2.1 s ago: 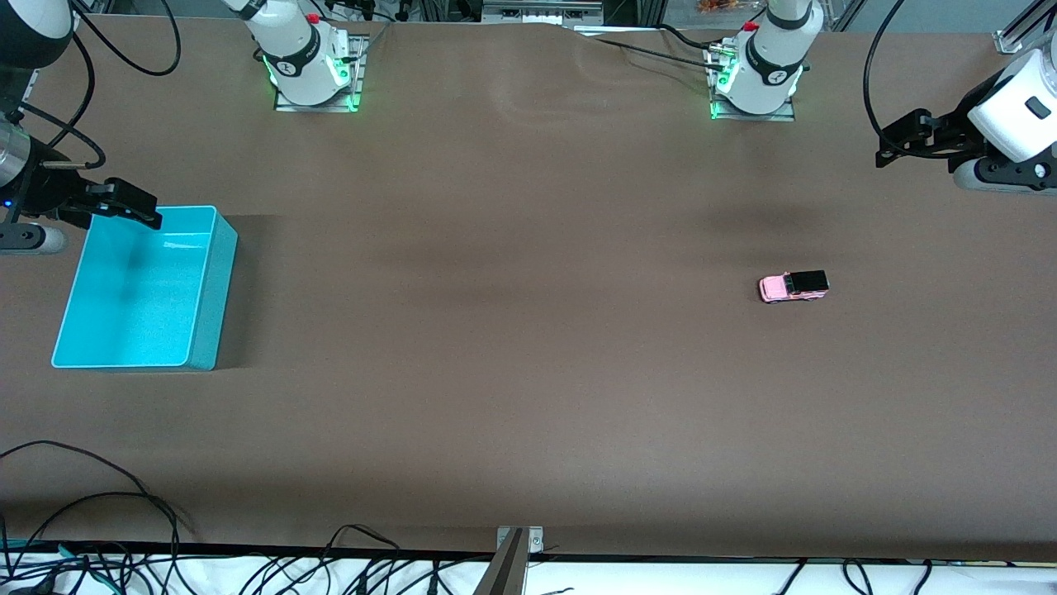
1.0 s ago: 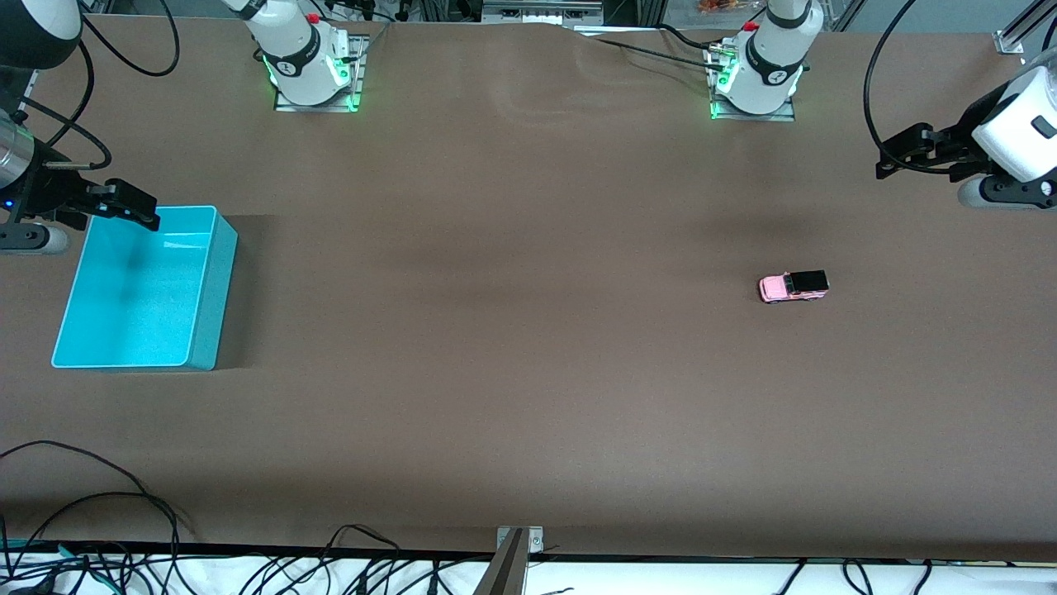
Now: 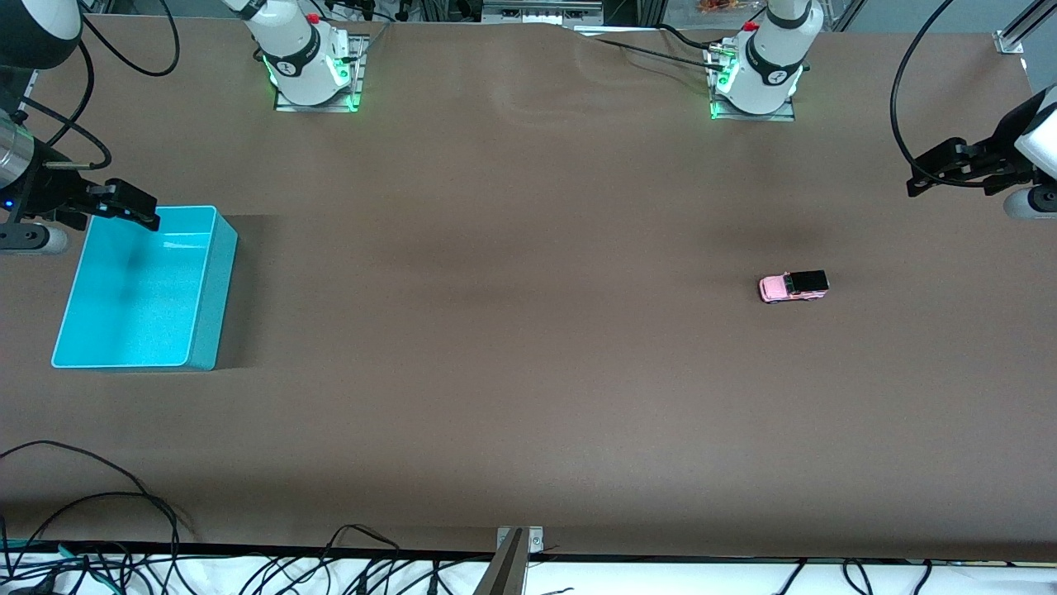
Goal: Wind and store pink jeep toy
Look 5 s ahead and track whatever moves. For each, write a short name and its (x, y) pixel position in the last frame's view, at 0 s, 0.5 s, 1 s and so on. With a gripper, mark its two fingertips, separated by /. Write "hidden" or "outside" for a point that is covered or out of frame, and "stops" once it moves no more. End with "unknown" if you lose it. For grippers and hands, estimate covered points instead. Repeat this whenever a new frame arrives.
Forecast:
robot's left gripper: (914, 188)/(983, 187) (912, 195)/(979, 194) (911, 189)/(979, 187) (914, 189)/(981, 188) (914, 190)/(981, 188) (923, 189)/(990, 186) (918, 187)/(984, 184) (886, 208)/(946, 206) (842, 245)/(895, 244) (821, 262)/(869, 260) (803, 259)/(848, 267)

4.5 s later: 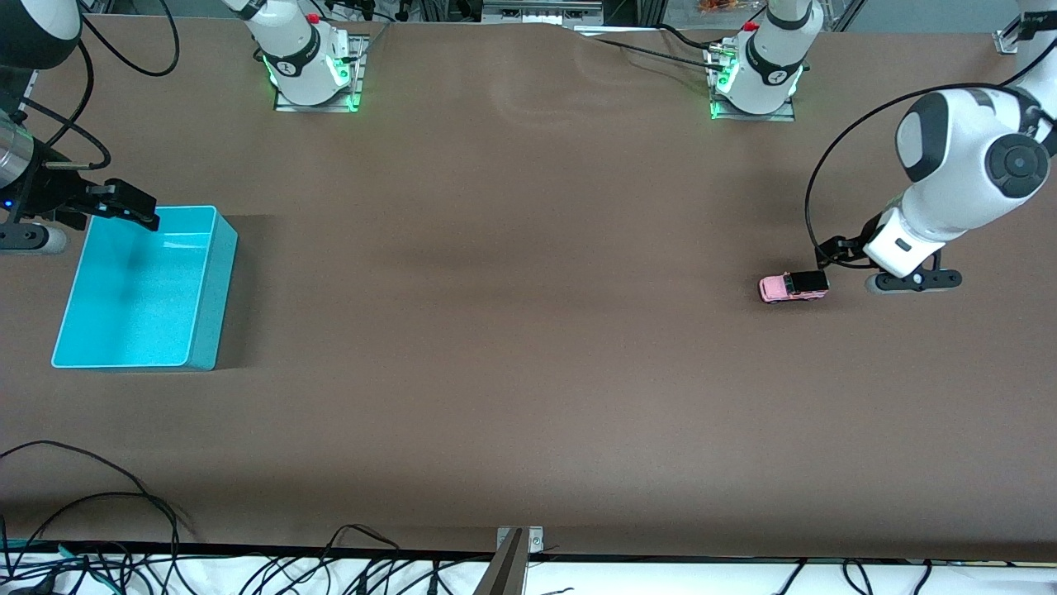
robot's left gripper: (820, 262)/(868, 260) (803, 259)/(848, 268) (792, 256)/(827, 284) (800, 259)/(819, 298) (792, 265)/(801, 304) (792, 271)/(800, 308) (795, 272)/(803, 309) (795, 281)/(799, 301) (795, 281)/(796, 302) (794, 280)/(794, 300) (803, 280)/(804, 300)

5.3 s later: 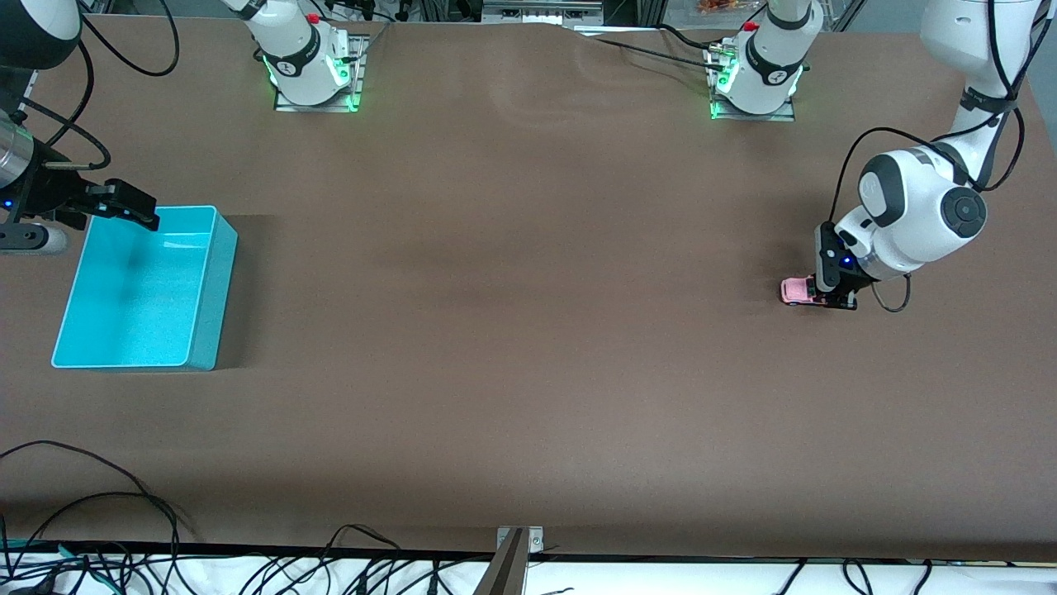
pink toy jeep with black roof: (814, 291) (846, 286) (867, 284) (873, 283) (878, 282) (825, 277) (732, 271) (639, 264) (509, 253) (378, 241) (284, 231)
robot's left gripper: (816, 279)/(818, 300) (849, 275)/(850, 295) (872, 273)/(874, 293) (896, 270)/(898, 290) (895, 267)/(897, 291) (930, 274)/(931, 318) (973, 273)/(986, 321) (989, 277)/(1013, 325) (979, 242)/(1023, 289) (975, 229)/(1023, 275) (975, 228)/(1028, 271)

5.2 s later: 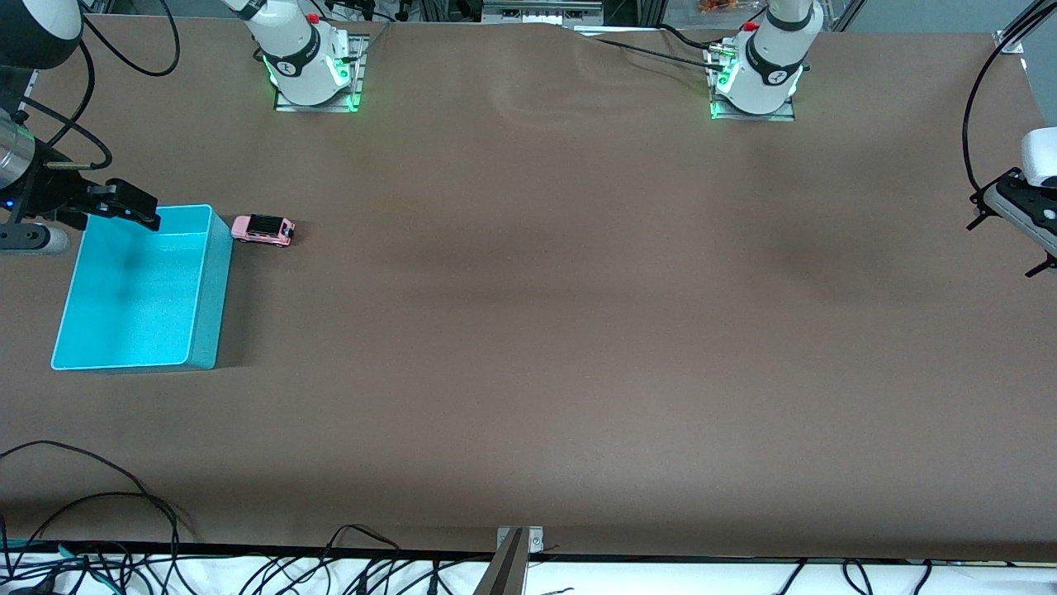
robot's left gripper: (975, 228)/(1028, 270) (968, 223)/(1023, 263) (941, 190)/(1003, 220) (905, 157)/(968, 173) (903, 157)/(965, 169) (890, 154)/(952, 166) (886, 161)/(949, 173) (885, 165)/(948, 177) (890, 168)/(953, 179) (924, 175)/(989, 183) (924, 176)/(990, 184)
robot's right gripper: (88, 223)/(154, 224) (90, 222)/(156, 224) (114, 201)/(171, 222) (120, 193)/(168, 226) (132, 225)/(164, 269) (135, 237)/(161, 283) (146, 220)/(162, 266) (196, 203)/(205, 246) (225, 200)/(223, 241) (247, 203)/(241, 243) (268, 211)/(262, 248)

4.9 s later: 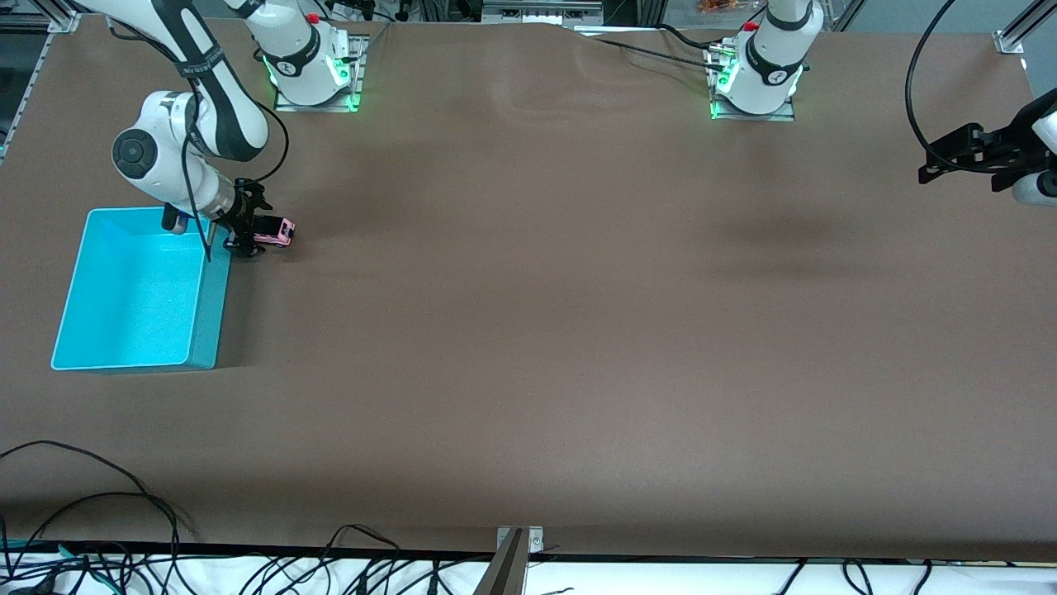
pink toy jeep with black roof: (263, 230) (260, 233) (251, 236) (220, 239) (150, 240) (161, 255) (168, 261) stops
robot's left gripper: (924, 176)/(990, 183) (922, 180)/(987, 187) (930, 181)/(995, 187) (940, 183)/(1005, 188) (942, 197)/(1005, 199) (937, 201)/(1001, 199) (937, 201)/(1000, 199) (937, 201)/(1000, 200) (937, 201)/(1000, 199) (934, 203)/(997, 202) (922, 204)/(986, 204)
robot's right gripper: (266, 210)/(260, 248) (268, 221)/(264, 242) (254, 222)/(250, 244) (231, 227)/(227, 251) (138, 225)/(139, 249) (164, 246)/(167, 268) (172, 244)/(176, 273) (121, 253)/(125, 295) (97, 241)/(120, 279) (68, 210)/(124, 231) (78, 172)/(141, 184)

